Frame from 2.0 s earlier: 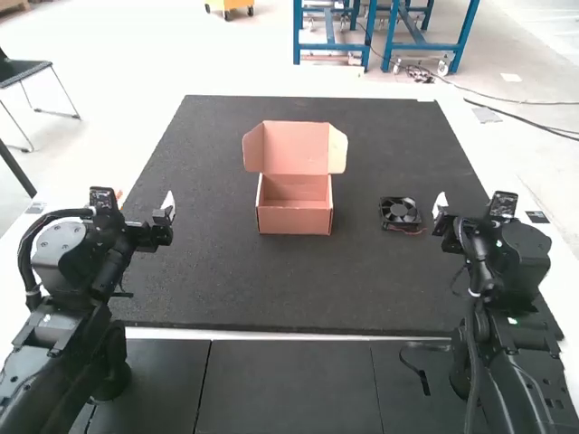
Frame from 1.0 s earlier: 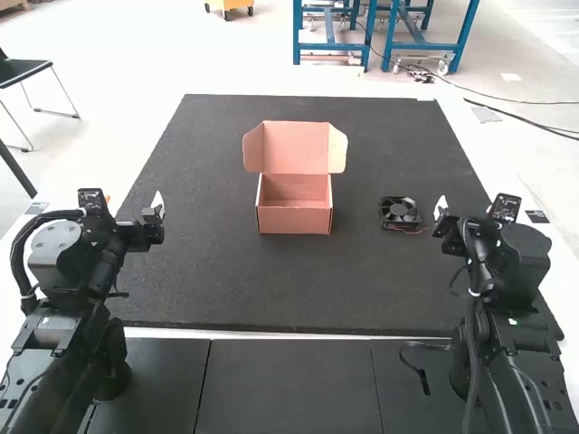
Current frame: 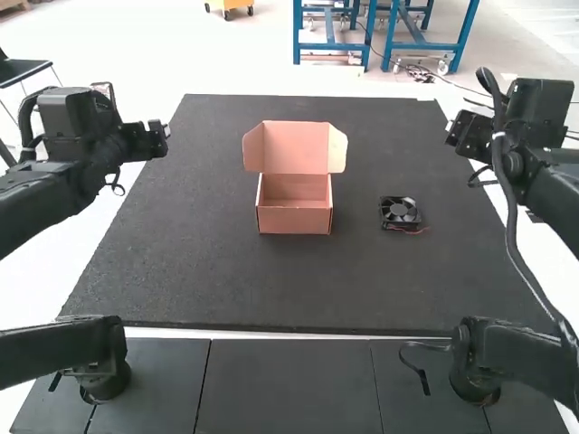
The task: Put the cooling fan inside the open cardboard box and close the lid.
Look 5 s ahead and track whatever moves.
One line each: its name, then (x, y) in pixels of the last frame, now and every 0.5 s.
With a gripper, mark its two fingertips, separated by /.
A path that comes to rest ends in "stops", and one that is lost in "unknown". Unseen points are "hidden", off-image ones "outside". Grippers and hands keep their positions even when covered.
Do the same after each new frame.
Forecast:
robot's left gripper: (120, 134)/(163, 127) (148, 132)/(186, 129) (152, 126)/(189, 123) (157, 132)/(194, 128) (159, 125)/(194, 122) (159, 125)/(195, 122) (159, 125)/(195, 122) (159, 121)/(195, 117) (160, 119)/(196, 116) stops
robot's right gripper: (453, 128)/(498, 139) (440, 136)/(482, 144) (424, 173)/(461, 178) (413, 193)/(448, 196) (417, 205)/(453, 207) (416, 204)/(452, 206) (414, 211)/(450, 212) (413, 213)/(448, 215) (415, 216)/(447, 217) (416, 216)/(436, 217) (414, 215)/(420, 215)

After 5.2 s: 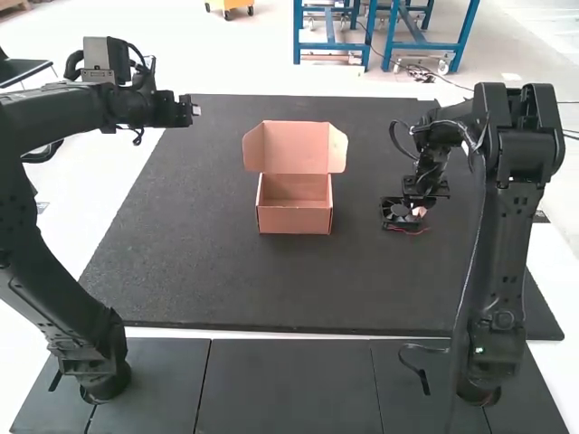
black cooling fan: (401, 213) (399, 200) (397, 186) (385, 173) (354, 162) (326, 160) (298, 159) (293, 172) (290, 172) (295, 181) (295, 184)
robot's left gripper: (160, 115)/(196, 112) (161, 117)/(197, 113) (170, 132)/(205, 129) (171, 139)/(206, 137) (183, 150)/(215, 147) (178, 145)/(211, 143) (174, 136)/(208, 132) (172, 133)/(207, 129) (176, 134)/(210, 129) (174, 130)/(209, 125) (174, 131)/(209, 124)
robot's right gripper: (415, 214)/(415, 214) (410, 213)/(410, 213) (413, 182)/(413, 182) (412, 168)/(412, 168) (373, 165)/(373, 165) (340, 156)/(340, 156) (319, 161)/(319, 161) (313, 173)/(313, 173) (307, 172)/(307, 172) (314, 180)/(314, 180) (313, 186)/(313, 186)

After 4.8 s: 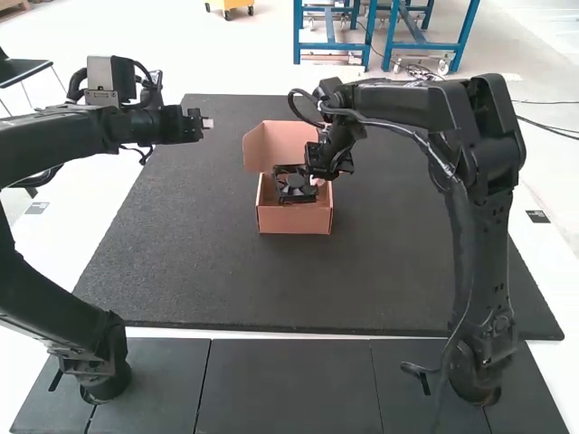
black cooling fan: (296, 184) (293, 184) (292, 203) stops
robot's left gripper: (174, 130)/(209, 124) (173, 127)/(208, 121) (173, 126)/(207, 119) (173, 126)/(207, 119) (182, 134)/(215, 126) (205, 132)/(238, 128) (202, 135)/(236, 131) (198, 136)/(232, 133) (227, 142)/(259, 141) (232, 145)/(264, 145) (218, 124)/(251, 123)
robot's right gripper: (314, 183)/(314, 183) (311, 184)/(311, 184) (311, 188)/(314, 188) (303, 182)/(324, 183) (308, 157)/(341, 159) (330, 131)/(363, 131) (332, 140)/(356, 140) (335, 140)/(355, 140) (342, 140)/(347, 140) (340, 140)/(340, 140) (334, 143)/(334, 143)

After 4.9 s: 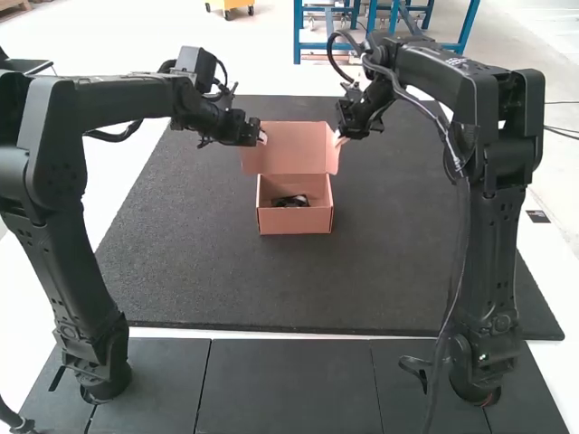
robot's left gripper: (229, 139)/(262, 139) (181, 118)/(216, 114) (200, 138)/(234, 135) (211, 139)/(244, 137) (212, 140)/(245, 137) (216, 141)/(249, 140) (216, 142)/(249, 140) (216, 141)/(249, 139) (216, 142)/(249, 141) (222, 147)/(255, 145) (225, 150)/(257, 149)
robot's right gripper: (335, 142)/(335, 142) (334, 145)/(334, 145) (334, 145)/(334, 145) (333, 144)/(333, 144) (332, 144)/(332, 144) (325, 143)/(325, 143) (324, 147)/(324, 147) (331, 156)/(331, 156) (334, 159)/(334, 159) (334, 159)/(334, 159) (332, 169)/(332, 169)

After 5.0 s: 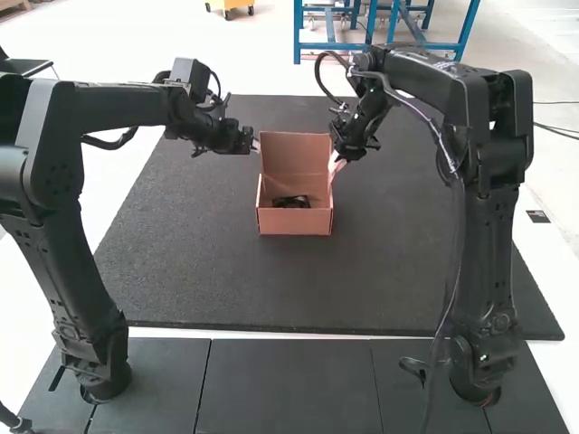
pink cardboard box with lid: (295, 184) (295, 187) (295, 191) (295, 191) (295, 191) (295, 193) (296, 201) (296, 206) stops
robot's left gripper: (225, 150)/(257, 149) (223, 156)/(255, 155) (220, 157)/(253, 158) (211, 144)/(245, 146) (220, 124)/(254, 126) (232, 143)/(265, 146) (234, 168)/(266, 172) (241, 181)/(271, 186) (246, 189)/(276, 194) (245, 152)/(277, 155) (221, 150)/(255, 152)
robot's right gripper: (332, 169)/(332, 169) (336, 178)/(336, 178) (324, 180)/(351, 177) (323, 163)/(351, 161) (332, 119)/(363, 118) (325, 113)/(358, 113) (324, 110)/(357, 112) (323, 113)/(357, 115) (321, 108)/(355, 110) (320, 123)/(353, 124) (337, 118)/(370, 121)

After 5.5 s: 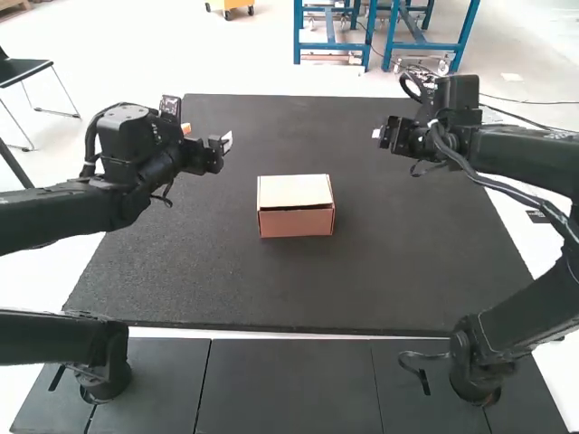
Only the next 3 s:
robot's left gripper: (188, 133)/(227, 138) (147, 172)/(188, 169) (139, 199)/(180, 197) (131, 204)/(174, 202) stops
robot's right gripper: (377, 136)/(411, 140) (392, 172)/(427, 177) (404, 193)/(441, 198) (415, 194)/(454, 199) (431, 200)/(471, 206) (453, 205)/(497, 213) (423, 207)/(466, 210)

